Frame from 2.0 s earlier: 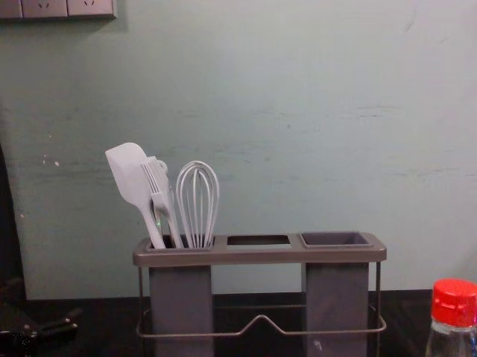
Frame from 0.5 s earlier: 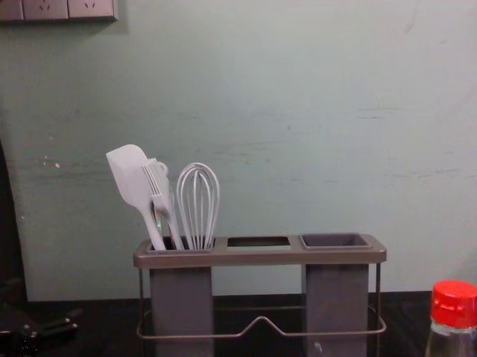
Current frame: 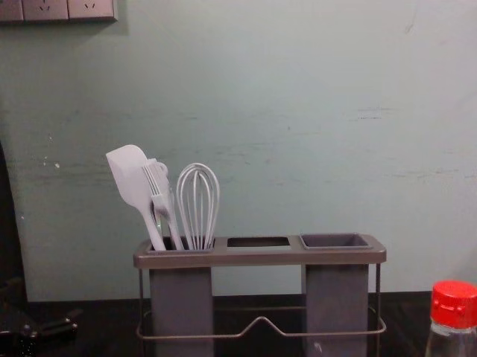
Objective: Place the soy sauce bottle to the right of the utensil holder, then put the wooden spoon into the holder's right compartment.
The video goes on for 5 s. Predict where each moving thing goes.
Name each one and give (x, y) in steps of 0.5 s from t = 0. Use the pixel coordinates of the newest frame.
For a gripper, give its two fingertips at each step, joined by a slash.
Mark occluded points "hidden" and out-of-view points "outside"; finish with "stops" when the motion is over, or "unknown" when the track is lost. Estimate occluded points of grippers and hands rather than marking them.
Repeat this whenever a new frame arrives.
soy sauce bottle with red cap: (452, 321) (452, 321) (452, 321) (453, 321) (453, 321) (458, 319) (467, 316) (473, 320) (457, 301) (431, 292) (420, 293)
robot's right gripper: outside outside outside (409, 324)/(457, 284) (412, 319)/(450, 290) (427, 307)/(446, 292) (457, 277)/(476, 263) (476, 265)/outside (442, 256)/(458, 245) (412, 238)/(429, 229) (402, 239)/(419, 232)

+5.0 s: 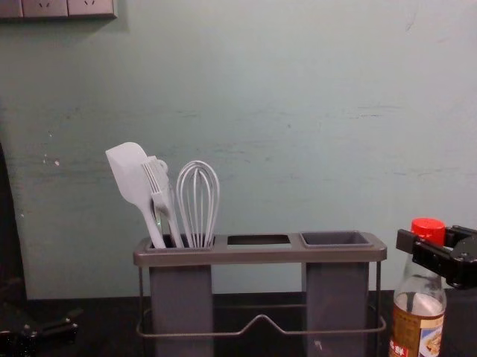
soy sauce bottle with red cap: (420, 293) (416, 296) (411, 297) stops
robot's right gripper: (402, 239)/(419, 232) (401, 241)/(419, 234) (396, 231)/(434, 218) (399, 198)/(447, 179) (359, 260)/(406, 224) outside/(378, 346) outside/(380, 352) outside/(379, 350) outside outside outside

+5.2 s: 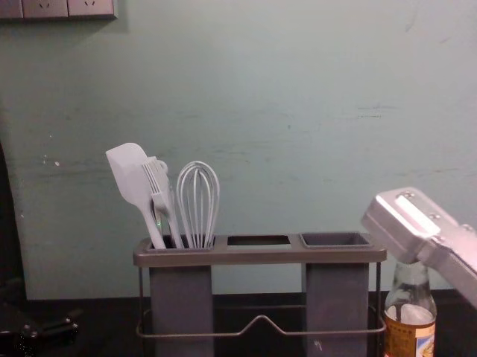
robot's right gripper: outside outside outside outside outside outside outside outside (381, 305)/(425, 259) (437, 166)/outside (440, 166)/outside

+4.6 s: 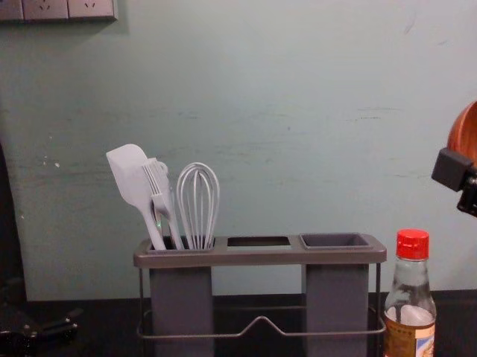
wooden spoon: (466, 144) (466, 143) (466, 142) (445, 166) (392, 181) (351, 134) (329, 115) (320, 137) (317, 158) (318, 171) (318, 183)
robot's right gripper: (440, 166)/outside (440, 165)/outside (440, 164)/outside (411, 163)/(469, 131) (336, 124)/(383, 105) (294, 75)/(339, 59) (279, 55)/(325, 35) (272, 92)/(317, 69) (270, 134)/(313, 109) (275, 158)/(318, 132) (280, 167)/(324, 142)

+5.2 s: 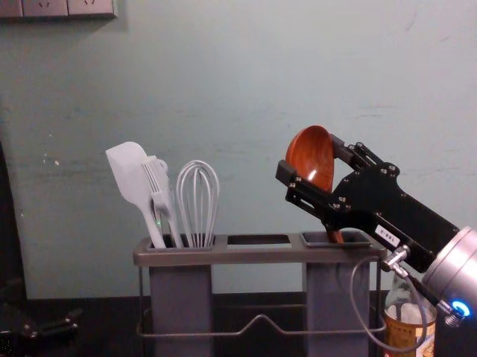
wooden spoon: (319, 186) (320, 188) (317, 191) (302, 204) (300, 207) stops
robot's right gripper: (281, 169)/(325, 143) (282, 171)/(326, 145) (280, 173)/(326, 146) (286, 161)/(340, 132) (346, 95)/(406, 69) (464, 65)/outside outside (449, 243)/outside (443, 259)/outside (447, 253)/outside (463, 278)/outside

